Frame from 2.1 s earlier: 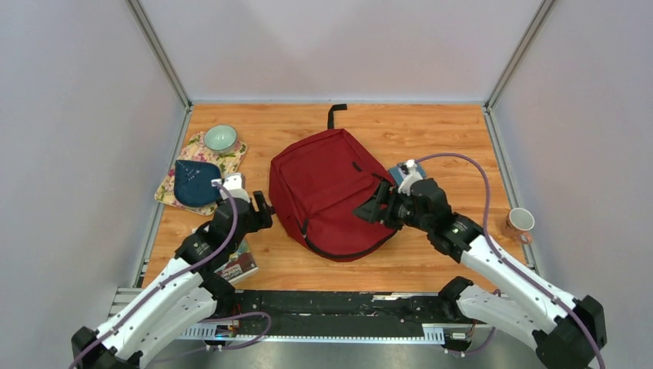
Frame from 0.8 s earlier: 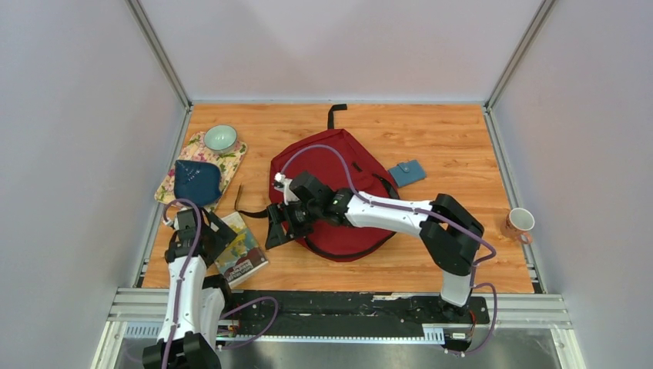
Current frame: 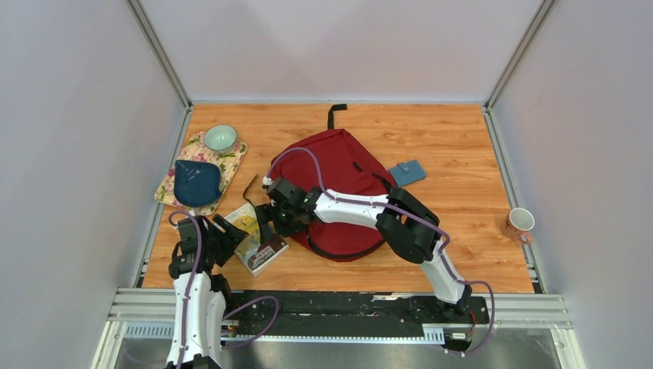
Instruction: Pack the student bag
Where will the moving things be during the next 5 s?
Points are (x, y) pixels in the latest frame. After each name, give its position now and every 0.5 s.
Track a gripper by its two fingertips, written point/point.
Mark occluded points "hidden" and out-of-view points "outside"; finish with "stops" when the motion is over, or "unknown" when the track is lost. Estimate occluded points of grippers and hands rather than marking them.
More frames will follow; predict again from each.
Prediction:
yellow illustrated paperback book: (253, 240) (254, 238) (253, 236) (247, 233) (248, 204) (273, 188) (287, 190) (301, 200) stops
robot's left gripper: (235, 250)/(246, 234) (238, 246)/(246, 235) (242, 237)/(242, 237) (236, 230)/(236, 230) (234, 205)/(234, 205) (260, 187)/(260, 187) (274, 190)/(274, 190) (287, 198)/(287, 198) (280, 200)/(287, 197) (289, 192)/(291, 191) (293, 190)/(290, 193)
robot's right gripper: (263, 242)/(285, 234) (265, 243)/(284, 236) (266, 243)/(283, 237) (268, 246)/(287, 239) (288, 223)/(307, 219) (304, 207)/(319, 203) (300, 202)/(314, 200) (302, 203)/(307, 203) (310, 207)/(312, 206) (309, 207)/(311, 206) (307, 209)/(307, 209)

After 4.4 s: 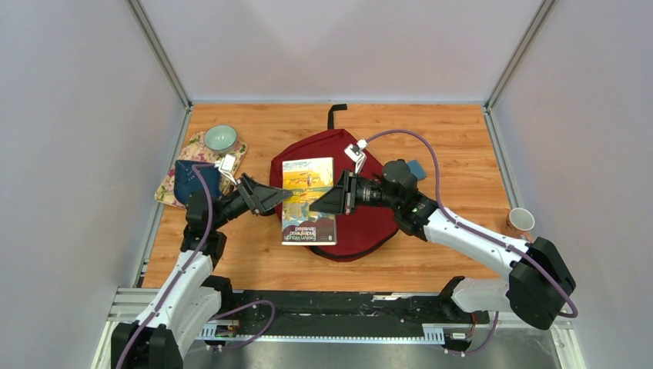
yellow illustrated paperback book: (308, 202) (305, 201) (302, 200) (300, 198) (302, 194) (303, 191) (306, 189) (321, 180) (382, 172) (401, 174) (430, 174)
robot's left gripper: (288, 193)/(291, 192) (293, 190)/(290, 192) (291, 190)/(291, 190) (279, 184)/(280, 184) (276, 182)/(276, 181) (288, 184)/(288, 183) (292, 183)/(292, 182) (292, 186)/(291, 180) (300, 174)/(314, 173) (353, 207)/(368, 222) (363, 231)/(375, 252)
robot's right gripper: (310, 206)/(311, 206) (306, 208)/(307, 208) (311, 206)/(312, 205) (341, 198)/(354, 200) (339, 204)/(348, 213) (324, 205)/(333, 215) (318, 200)/(323, 209) (331, 191)/(331, 193) (392, 179)/(390, 183) (411, 183)/(409, 187) (439, 178)/(439, 183)

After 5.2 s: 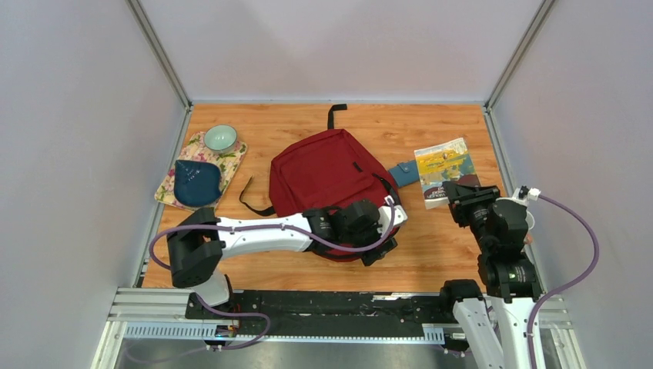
yellow illustrated paperback book: (447, 173) (446, 180) (446, 180) (445, 180) (446, 181) (448, 180) (451, 178) (447, 184) (410, 199) (390, 212) (377, 215)
robot's left gripper: (372, 235)/(383, 257) (374, 239)/(376, 243) (371, 232)/(381, 250) (372, 237)/(377, 246) (374, 240)/(374, 240) (368, 224)/(368, 224) (368, 227)/(368, 227) (355, 201)/(355, 201) (346, 175)/(346, 175) (350, 174)/(350, 174) (351, 171)/(351, 171)
robot's right gripper: (445, 183)/(446, 188) (445, 190)/(446, 195) (444, 190)/(446, 195) (443, 190)/(445, 195) (442, 190)/(444, 195) (449, 189)/(452, 193) (448, 187)/(451, 192) (450, 194)/(454, 198) (417, 207)/(420, 211) (404, 218)/(406, 221) (390, 220)/(393, 224)

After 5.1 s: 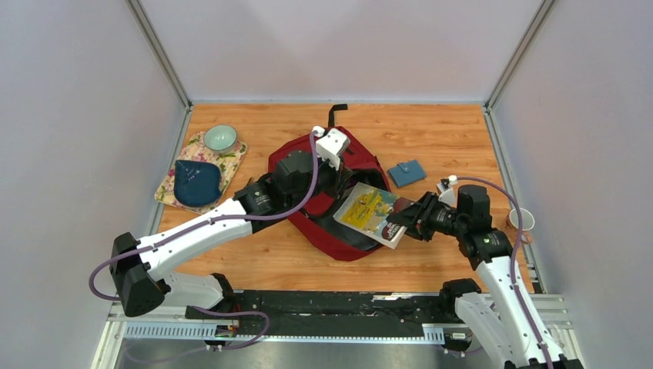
yellow illustrated paperback book: (373, 215) (368, 194) (353, 189) hidden hidden hidden hidden hidden hidden hidden hidden
robot's left gripper: (352, 171)/(352, 171) (358, 174)/(358, 174) (359, 176)/(359, 176) (355, 181)/(355, 181) (354, 184)/(354, 184) (354, 184)/(354, 184) (354, 184)/(354, 184) (353, 184)/(353, 184) (353, 185)/(353, 185) (363, 197)/(363, 197) (365, 223)/(365, 223)
robot's right gripper: (388, 218)/(390, 222) (372, 195)/(373, 199) (353, 194)/(354, 198) (340, 186)/(344, 197) (346, 198)/(356, 210) (345, 202)/(348, 206) (340, 199)/(341, 200) (329, 190)/(331, 194) (347, 196)/(355, 205) (397, 210)/(409, 220) (399, 219)/(413, 230)

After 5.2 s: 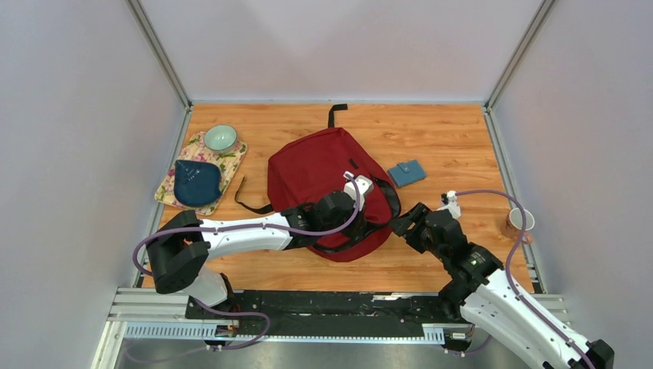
robot's left gripper: (365, 221)/(365, 221) (367, 220)/(367, 220) (367, 217)/(367, 217) (367, 216)/(367, 216) (367, 217)/(367, 217) (369, 224)/(369, 224) (361, 235)/(374, 245) (316, 216)/(336, 223) (276, 216)/(299, 215) (281, 217)/(299, 215) (285, 214)/(298, 211)
robot's right gripper: (389, 223)/(401, 232) (379, 226)/(387, 231) (380, 225)/(386, 229) (372, 232)/(380, 238) (371, 231)/(376, 234) (380, 240)/(380, 240) (390, 240)/(401, 247) (383, 223)/(398, 231) (382, 220)/(398, 228) (361, 219)/(375, 224) (335, 228)/(348, 229)

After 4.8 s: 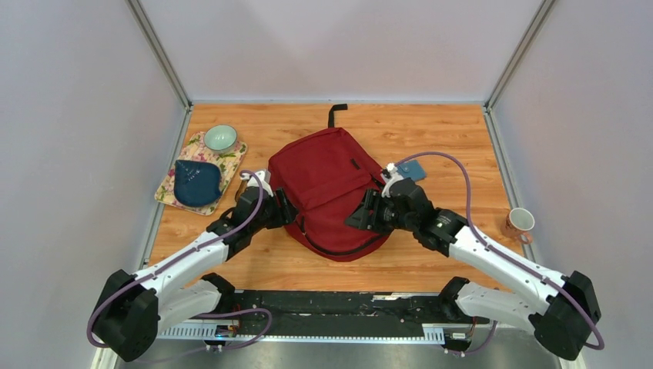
robot's left gripper: (283, 213)/(297, 210) (289, 216)/(298, 213) (296, 213)/(296, 213) (295, 212)/(295, 212) (297, 213)/(297, 213) (297, 214)/(297, 214) (296, 214)/(296, 214) (297, 214)/(297, 214) (296, 215)/(296, 215) (289, 215)/(289, 215) (294, 233)/(304, 228)
robot's right gripper: (345, 223)/(358, 225) (325, 230)/(339, 231) (314, 227)/(327, 228) (304, 222)/(316, 222) (299, 223)/(310, 223) (302, 219)/(307, 219) (305, 218)/(305, 218) (322, 229)/(322, 229) (330, 232)/(330, 232) (336, 236)/(336, 236) (334, 246)/(334, 246)

